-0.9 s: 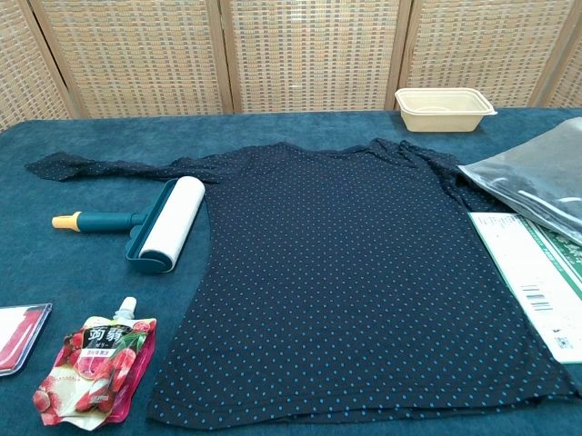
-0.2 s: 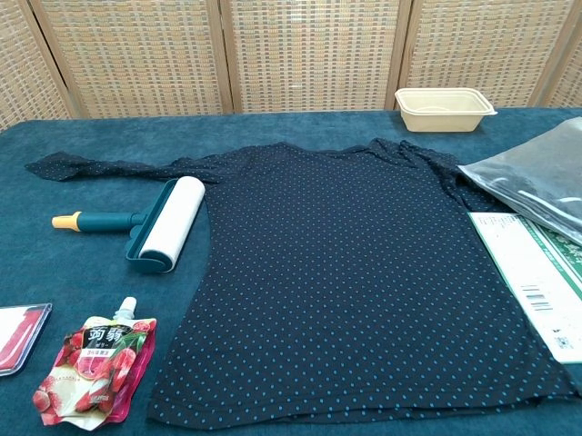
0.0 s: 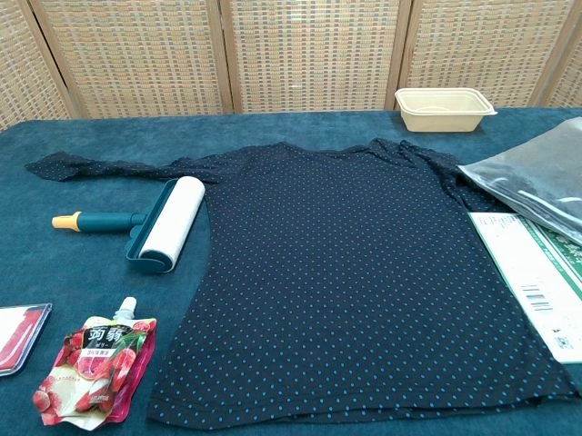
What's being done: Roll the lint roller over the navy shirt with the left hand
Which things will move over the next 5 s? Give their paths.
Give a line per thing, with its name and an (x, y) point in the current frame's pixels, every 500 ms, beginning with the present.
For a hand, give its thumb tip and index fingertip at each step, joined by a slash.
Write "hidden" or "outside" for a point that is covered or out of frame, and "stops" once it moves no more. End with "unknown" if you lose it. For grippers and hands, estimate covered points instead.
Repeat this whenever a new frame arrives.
teal lint roller: (148, 223) (148, 223) (148, 223) (148, 223) (148, 223) (148, 223) (148, 224) (155, 213) (168, 192) (193, 189) (204, 204)
five-fingered robot hand: outside outside outside (19, 203)/(30, 171) (49, 215)/(63, 187) (84, 224)/(95, 203) (100, 236)/(111, 213) (107, 227)/(113, 205) (118, 197)/(127, 176) (143, 187)/(152, 168) (157, 198)/(167, 180)

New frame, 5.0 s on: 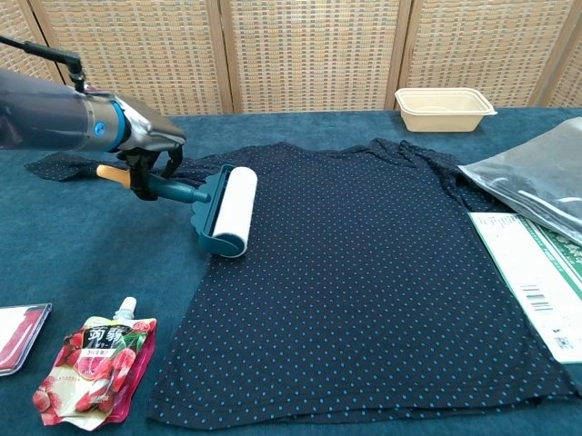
teal lint roller: (201, 203) (254, 215) (293, 226) (234, 216) (218, 213) (238, 214) (288, 223) (238, 209) (181, 190) (145, 207) (136, 215)
five-fingered robot hand: (154, 197)/(164, 179) (205, 214)/(217, 194) (242, 229)/(255, 208) (185, 216)/(197, 196) (170, 216)/(181, 196) (190, 222)/(201, 200) (237, 231)/(249, 209) (191, 212)/(201, 191) (133, 194)/(143, 171) (107, 191)/(138, 150) (89, 184)/(119, 116)

